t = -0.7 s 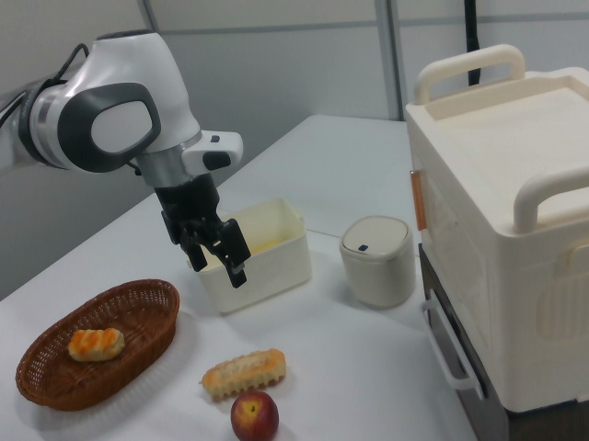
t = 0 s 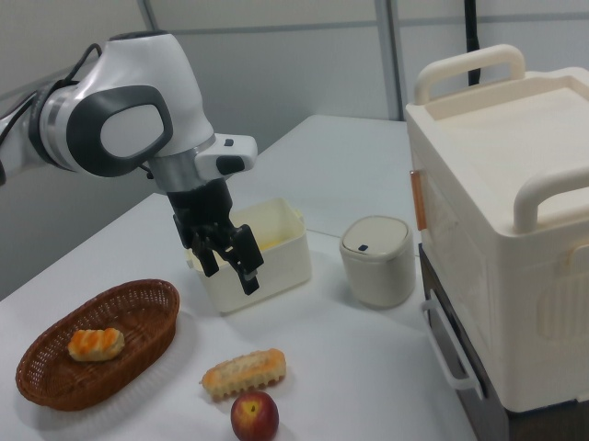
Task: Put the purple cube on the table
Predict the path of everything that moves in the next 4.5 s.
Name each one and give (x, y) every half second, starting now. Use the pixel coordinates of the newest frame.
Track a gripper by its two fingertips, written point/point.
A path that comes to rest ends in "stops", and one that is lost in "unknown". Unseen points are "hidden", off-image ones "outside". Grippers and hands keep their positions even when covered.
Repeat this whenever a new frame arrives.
gripper: (253, 291)/(216, 275) (281, 303)/(235, 291) (337, 354)/(275, 341) outside/(321, 439) outside outside outside outside (377, 428)/(337, 424) (340, 358)/(297, 353)

